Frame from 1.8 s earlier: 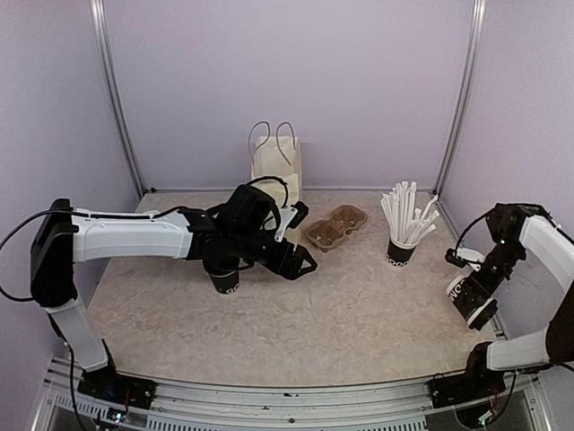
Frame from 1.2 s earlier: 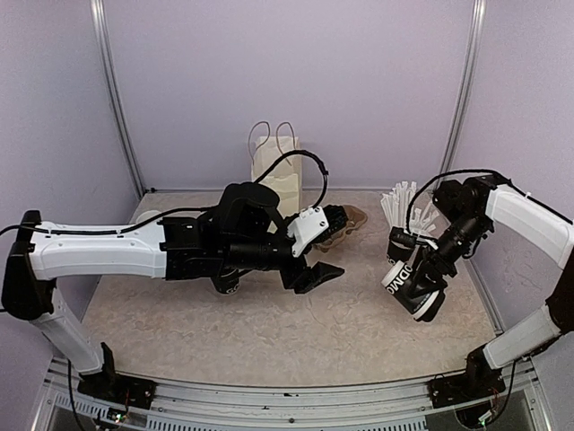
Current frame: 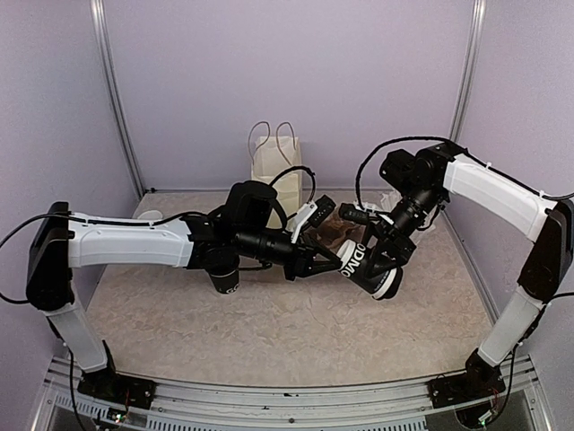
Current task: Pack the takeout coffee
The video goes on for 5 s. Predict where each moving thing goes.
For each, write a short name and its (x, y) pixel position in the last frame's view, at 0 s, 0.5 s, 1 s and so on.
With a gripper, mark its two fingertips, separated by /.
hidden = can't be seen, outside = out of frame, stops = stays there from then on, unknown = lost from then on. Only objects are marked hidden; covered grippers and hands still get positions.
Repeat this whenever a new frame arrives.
black lidded coffee cup: (370, 270) (342, 227) (325, 199) (327, 197) (330, 198) (333, 194) (342, 220) (353, 244) (364, 257) stops
robot's left gripper: (340, 264)/(341, 266) (307, 236)/(307, 236) (300, 210)/(300, 210) (301, 209)/(302, 209) (307, 209)/(307, 209) (285, 225)/(298, 226) (194, 202)/(234, 197) (181, 201)/(218, 196) (204, 167)/(235, 158) (228, 167)/(257, 156) (242, 167)/(256, 160)
robot's right gripper: (366, 275)/(360, 258) (367, 195)/(367, 176) (363, 184)/(357, 188) (359, 192)/(351, 205) (355, 196)/(345, 209) (354, 190)/(354, 190) (354, 220)/(360, 197) (370, 251)/(373, 223) (372, 262)/(374, 235) (368, 264)/(372, 232) (357, 243)/(363, 212)

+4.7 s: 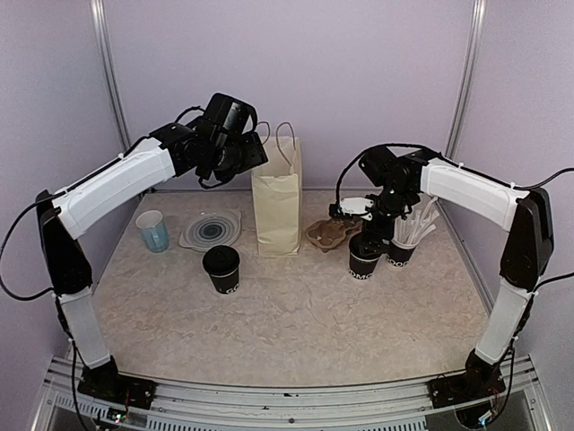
cream paper bag: (276, 196) (274, 195) (259, 174) (223, 118) (197, 103) (200, 108) (226, 137) (277, 240) (288, 292) (286, 289) (283, 287)
brown cardboard cup carrier: (336, 227) (336, 227) (338, 227) (334, 231) (326, 236) (309, 284) (353, 326) (376, 323) (379, 321) stops
robot's left gripper: (236, 165)/(261, 153) (247, 173)/(252, 171) (234, 157)/(234, 157) (182, 94)/(182, 94) (153, 97)/(153, 97) (149, 100)/(150, 100) (173, 118)/(173, 118) (237, 199)/(237, 199) (257, 249)/(257, 249) (257, 239)/(264, 243) (255, 239)/(263, 243)
robot's right gripper: (362, 254)/(367, 222) (346, 226)/(352, 199) (329, 242)/(334, 221) (320, 250)/(326, 230) (310, 274)/(312, 257) (337, 329)/(329, 311) (399, 355)/(387, 335) (416, 336)/(405, 307) (397, 320)/(394, 300) (388, 324)/(387, 308) (383, 326)/(382, 312)

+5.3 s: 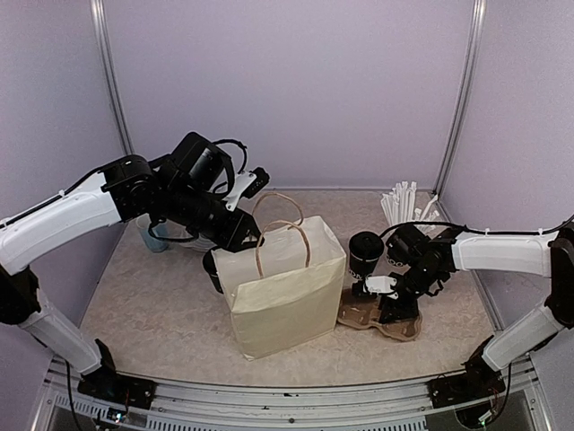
cream paper bag: (282, 286) (282, 286) (282, 286) (282, 286) (282, 286) (291, 282) (306, 277) (314, 279) stops
brown cardboard cup carrier: (378, 315) (392, 326) (395, 329) (393, 329) (399, 313) (389, 222) (350, 174) (349, 181) (348, 177) (338, 185) (335, 189)
robot's left gripper: (255, 238)/(262, 243) (254, 235)/(262, 239) (255, 236)/(264, 240) (254, 241)/(262, 245) (253, 240)/(260, 244) (260, 240)/(261, 240) (273, 229)/(273, 229) (289, 220)/(301, 229) (267, 193)/(283, 204) (302, 236)/(319, 245) (321, 255)/(322, 256)
robot's right gripper: (381, 321)/(381, 312) (405, 335)/(400, 320) (398, 336)/(395, 322) (395, 334)/(394, 323) (401, 324)/(400, 316) (399, 238)/(398, 227) (351, 173)/(350, 164) (363, 192)/(361, 181) (359, 187)/(358, 177) (349, 194)/(347, 185) (346, 200)/(343, 191)

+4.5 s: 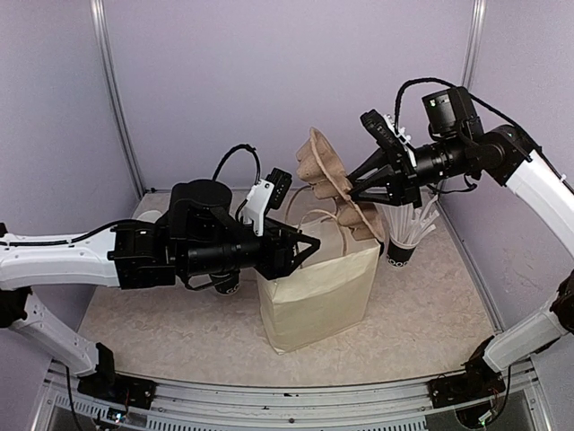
cream paper bag: (315, 279) (313, 283) (304, 290) (304, 291) (305, 292) (310, 293) (312, 294) (313, 292) (311, 290) (308, 290) (306, 290)
brown cardboard cup carrier: (338, 185) (335, 189) (328, 203) (321, 206) (317, 212) (318, 225) (317, 221) (318, 207) (325, 195) (325, 198) (321, 211)
robot's left gripper: (302, 236)/(319, 245) (321, 255)/(322, 256) (303, 256)/(314, 269) (255, 215)/(275, 231) (228, 205)/(246, 207) (270, 227)/(284, 231) (293, 230)/(293, 230) (293, 220)/(293, 220) (290, 211)/(290, 211) stops
robot's right gripper: (349, 194)/(347, 185) (346, 200)/(343, 191) (337, 216)/(333, 207) (330, 211)/(327, 202) (327, 222)/(324, 214) (328, 233)/(324, 224) (330, 237)/(325, 226) (332, 208)/(328, 196) (338, 200)/(335, 189) (337, 203)/(336, 192) (331, 220)/(329, 210)

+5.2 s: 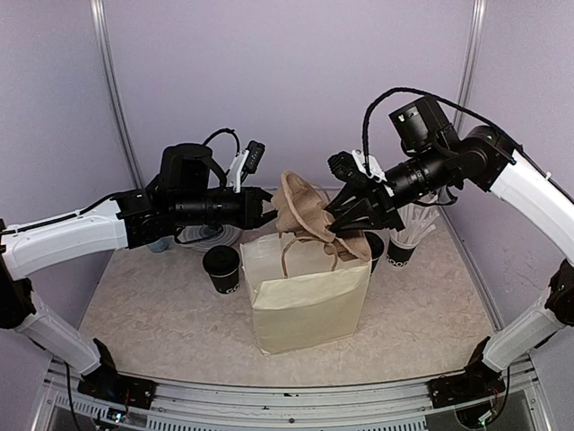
cream paper bag: (305, 288) (303, 289) (299, 288) (301, 288) (309, 293) (315, 294) (320, 293) (322, 293) (325, 295) stops
brown cardboard cup carrier: (319, 219) (305, 226) (302, 226) (306, 234) (307, 239) (313, 248) (321, 259) (320, 263) (322, 268) (325, 278) (325, 281)
robot's left gripper: (287, 207)/(287, 207) (290, 207)/(290, 207) (291, 207)/(291, 207) (290, 209)/(290, 209) (292, 208)/(292, 208) (291, 209)/(291, 209) (291, 212)/(291, 212) (294, 211)/(294, 211) (293, 212)/(294, 212) (296, 211)/(296, 211) (298, 213)/(298, 213)
robot's right gripper: (331, 227)/(327, 216) (315, 234)/(311, 223) (313, 232)/(308, 220) (313, 242)/(309, 232) (310, 238)/(307, 228) (323, 258)/(318, 249) (329, 261)/(324, 252) (325, 267)/(321, 258) (329, 272)/(324, 263) (329, 284)/(323, 276) (329, 296)/(324, 287)

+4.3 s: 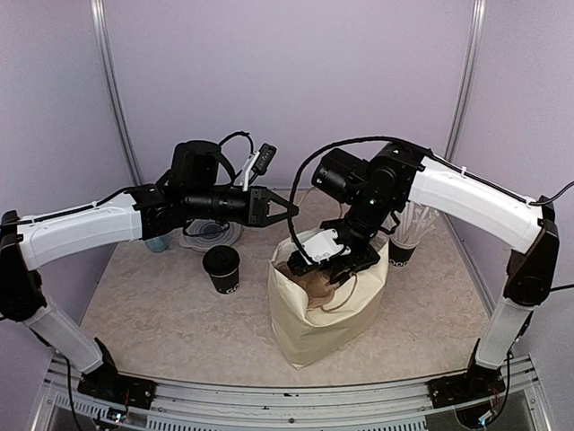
cream paper bag: (326, 295) (326, 292) (326, 290) (325, 289) (309, 280) (298, 278) (294, 306) (287, 318) (268, 292) stops
brown cardboard cup carrier: (325, 277) (325, 280) (325, 283) (324, 291) hidden (284, 290) (280, 310) (273, 322) (268, 306) stops
robot's left gripper: (296, 210)/(296, 210) (297, 212)/(297, 212) (298, 214)/(298, 214) (294, 220)/(294, 220) (284, 204)/(285, 204) (285, 211)/(285, 211) (304, 272)/(304, 272) (292, 266)/(292, 266) (252, 221)/(259, 222) (233, 228)/(254, 227) (235, 243)/(260, 239)
robot's right gripper: (331, 281)/(326, 272) (327, 291)/(322, 282) (329, 299)/(324, 288) (327, 293)/(319, 275) (319, 277)/(311, 257) (322, 256)/(312, 233) (377, 255)/(372, 229) (361, 248)/(358, 223) (361, 231)/(360, 212) (368, 248)/(367, 226) (370, 254)/(370, 233)

